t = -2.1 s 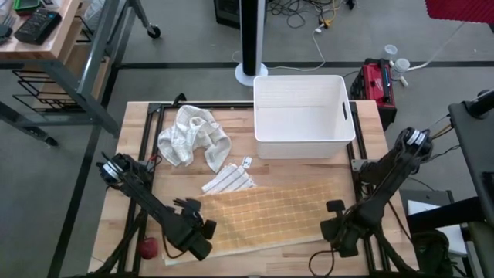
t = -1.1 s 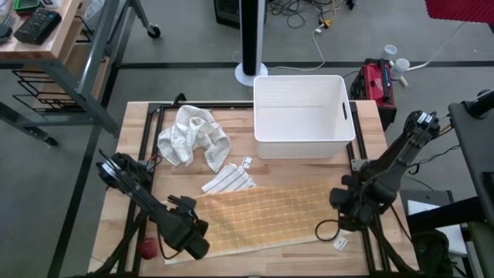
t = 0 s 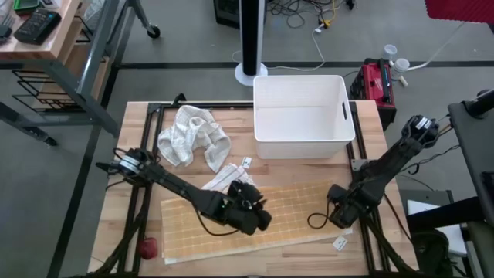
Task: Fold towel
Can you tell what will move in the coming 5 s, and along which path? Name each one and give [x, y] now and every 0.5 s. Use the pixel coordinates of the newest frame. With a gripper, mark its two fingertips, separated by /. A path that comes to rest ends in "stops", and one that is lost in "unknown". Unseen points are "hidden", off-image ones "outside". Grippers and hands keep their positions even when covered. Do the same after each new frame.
orange checked towel: [255, 220] [252, 222] [249, 222] [249, 222] [249, 222] [249, 221] [247, 221] [253, 219] [250, 217] [237, 220] [224, 223]
robot's left gripper: [264, 196]/[267, 199] [265, 195]/[268, 198] [253, 203]/[256, 205] [252, 205]/[254, 207] [250, 203]/[253, 205] [250, 202]/[253, 204] [250, 202]/[253, 204] [244, 208]/[246, 211] [232, 223]/[235, 227] [222, 209]/[224, 213] [197, 210]/[199, 215]
robot's right gripper: [339, 212]/[342, 206] [322, 223]/[323, 219] [322, 223]/[323, 220] [336, 209]/[341, 203] [333, 217]/[340, 210] [325, 222]/[331, 216] [319, 212]/[320, 211] [331, 201]/[331, 201] [317, 197]/[317, 197] [286, 207]/[286, 207] [247, 215]/[247, 215]

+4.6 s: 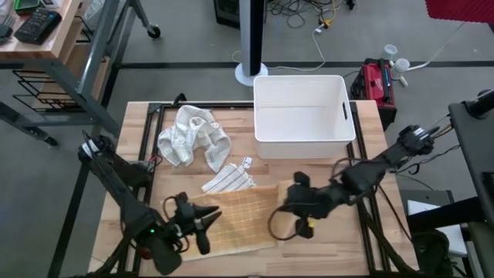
orange checked towel: [234, 221] [221, 223] [212, 224] [209, 224] stops
robot's left gripper: [219, 208]/[221, 212] [191, 213]/[192, 218] [180, 224]/[182, 230] [155, 233]/[155, 240] [151, 241]/[151, 249] [154, 241]/[154, 249] [157, 239]/[157, 246] [158, 237]/[159, 244] stops
robot's right gripper: [278, 209]/[278, 209] [239, 215]/[239, 215] [209, 217]/[209, 217] [192, 217]/[192, 217] [184, 214]/[184, 214] [179, 212]/[179, 212] [181, 216]/[181, 216] [182, 222]/[182, 222] [179, 225]/[179, 221] [180, 227]/[180, 220] [185, 224]/[185, 218]

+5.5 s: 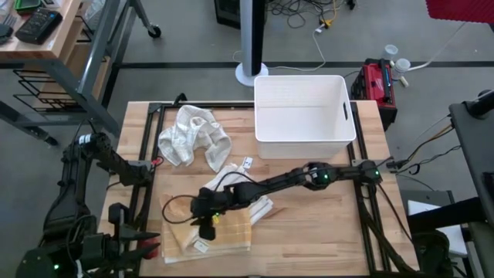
robot's left gripper: [160, 236]/[161, 243] [192, 222]/[193, 228] [204, 226]/[205, 230] [204, 225]/[205, 229] [199, 217]/[201, 220] [191, 217]/[193, 220] [184, 221]/[186, 224] [190, 216]/[193, 219] [188, 215]/[191, 218] [183, 220]/[185, 224] [183, 221]/[185, 224]
robot's right gripper: [192, 223]/[192, 218] [213, 213]/[213, 212] [242, 232]/[242, 232] [256, 225]/[256, 224] [269, 211]/[269, 211] [269, 213]/[269, 213] [267, 213]/[267, 213] [267, 211]/[267, 211] [267, 211]/[267, 210] [267, 211]/[267, 211] [250, 221]/[250, 221]

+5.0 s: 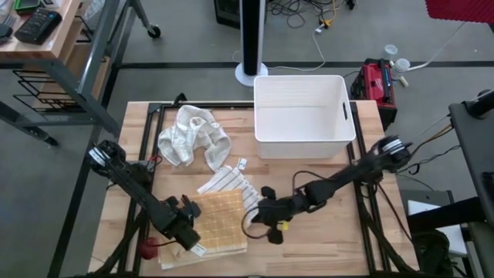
orange checked towel: [202, 229] [203, 228] [209, 227] [213, 228] [214, 229] [213, 229] [217, 226] [221, 227] [222, 229] stops
white striped towel: [233, 198] [233, 198] [235, 194] [237, 192] stops
robot's left gripper: [183, 221]/[185, 224] [188, 223]/[190, 227] [196, 216]/[198, 220] [196, 229]/[198, 232] [198, 247]/[199, 251] [190, 258]/[191, 262] [180, 235]/[182, 238] [185, 244]/[187, 248] [195, 244]/[197, 247] [198, 266]/[199, 271] [210, 276]/outside
robot's right gripper: [250, 221]/[250, 221] [238, 227]/[238, 227] [251, 218]/[251, 218] [252, 217]/[252, 217] [251, 212]/[251, 212] [251, 211]/[251, 211] [256, 205]/[256, 205] [259, 202]/[259, 202] [270, 203]/[270, 203] [274, 210]/[274, 210] [272, 212]/[272, 212]

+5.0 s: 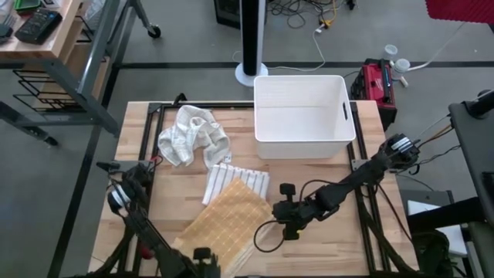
orange checked towel: [225, 231] [228, 228] [233, 219] [234, 218] [235, 217] [235, 217] [238, 216] [244, 215] [250, 217] stops
robot's left gripper: [210, 276]/outside [225, 253]/[226, 259] [229, 252]/[230, 253] [231, 251]/[231, 251] [235, 249]/[235, 249] [236, 250]/[236, 250] [235, 253]/[235, 254] [230, 247]/[230, 248] [230, 244]/[232, 250] [221, 253]/[224, 269] [218, 248]/[222, 264]
robot's right gripper: [272, 212]/[272, 212] [269, 226]/[269, 226] [257, 243]/[257, 243] [252, 252]/[247, 243] [251, 247]/[246, 239] [242, 251]/[238, 244] [244, 251]/[243, 251] [253, 246]/[253, 246] [259, 240]/[259, 240] [260, 234]/[260, 234] [260, 233]/[260, 233]

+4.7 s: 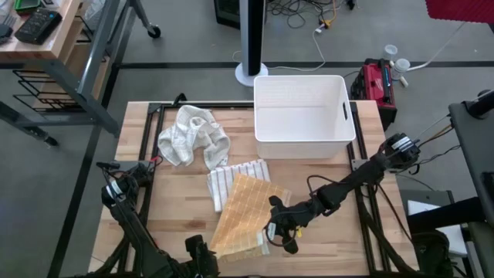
orange checked towel: [249, 218] [254, 220] [258, 222] [263, 222] [266, 215] [269, 201] [270, 192] [268, 190] [269, 189] [272, 189] [275, 188]
robot's left gripper: [216, 253]/[220, 271] [214, 243]/[218, 255] [224, 257]/[224, 258] [239, 254]/[239, 254] [243, 231]/[243, 231] [249, 214]/[249, 214] [245, 198]/[245, 198] [242, 186]/[244, 190] [239, 178]/[242, 185] [238, 178]/[240, 184] [257, 196]/[259, 200]
robot's right gripper: [260, 233]/[260, 233] [260, 233]/[260, 233] [274, 241]/[274, 241] [290, 248]/[290, 248] [290, 234]/[290, 234] [292, 208]/[292, 208] [289, 189]/[289, 189] [286, 181]/[286, 179] [284, 175]/[287, 166] [287, 173]/[291, 163] [290, 177]/[293, 166]

